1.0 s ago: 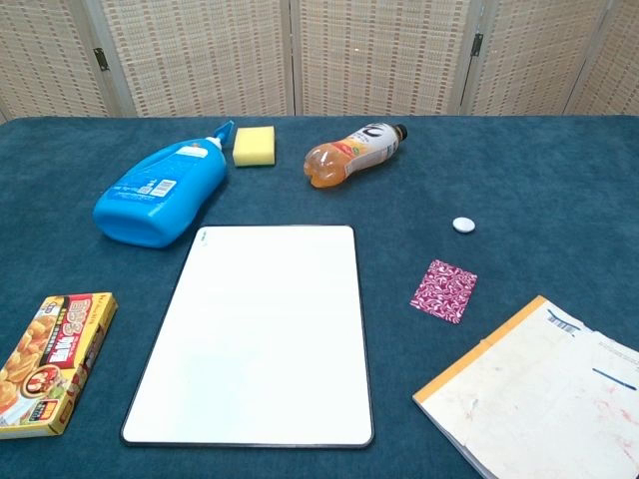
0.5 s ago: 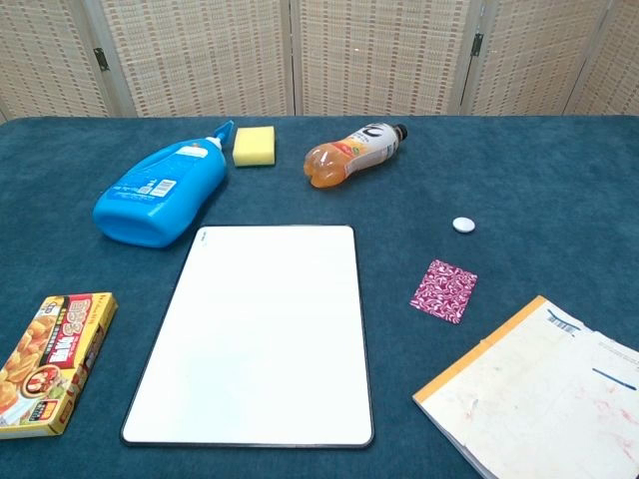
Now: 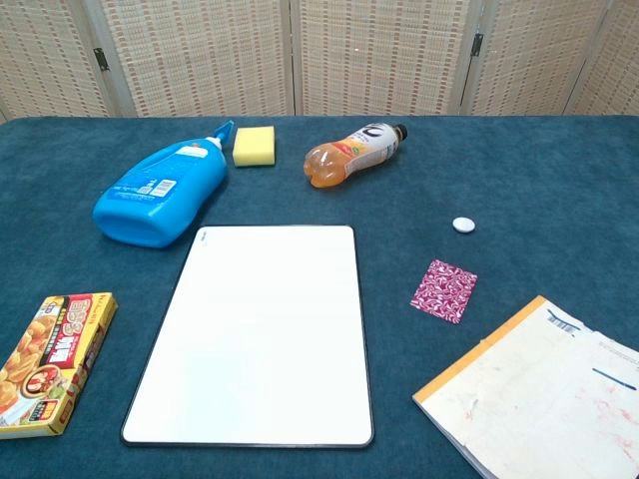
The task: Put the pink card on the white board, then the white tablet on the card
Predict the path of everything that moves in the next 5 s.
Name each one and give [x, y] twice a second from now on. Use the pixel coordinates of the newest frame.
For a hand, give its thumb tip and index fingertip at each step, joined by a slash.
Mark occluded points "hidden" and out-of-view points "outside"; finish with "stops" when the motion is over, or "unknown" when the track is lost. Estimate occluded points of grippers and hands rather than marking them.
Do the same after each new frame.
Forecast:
pink patterned card: [444, 291] [444, 291] [444, 291] [444, 291] [444, 291] [443, 291] [449, 292] [434, 274] [333, 275] [285, 296] [285, 296]
silver and black robot hand: outside [606, 261]/[544, 195] [494, 291]/[438, 241] [476, 301]/[423, 255] [467, 304]/[417, 266] [466, 304]/[421, 269] [474, 302]/[431, 272] [459, 283]/[419, 254] [358, 283]/[319, 256] [321, 288]/[263, 239] [442, 220]/[401, 182]

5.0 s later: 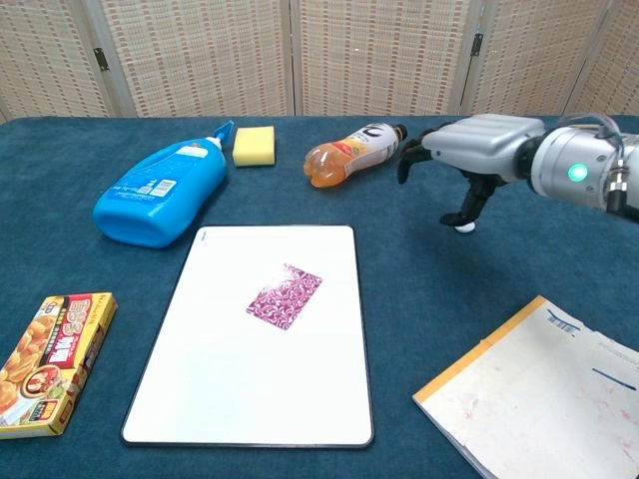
round white tablet: [463, 225] [463, 225] [463, 225] [463, 225] [464, 224] [452, 226] [383, 250] [319, 273] [291, 285] [285, 293] [285, 293]
silver and black robot hand: [442, 220]/[401, 182] [483, 221]/[458, 197] [477, 234]/[456, 212] [470, 233]/[452, 217] [468, 233]/[454, 218] [456, 236]/[441, 221] [391, 260]/[371, 245] [327, 285]/[307, 268] [299, 295]/[276, 277] [310, 281]/[277, 256] [373, 220]/[336, 185]

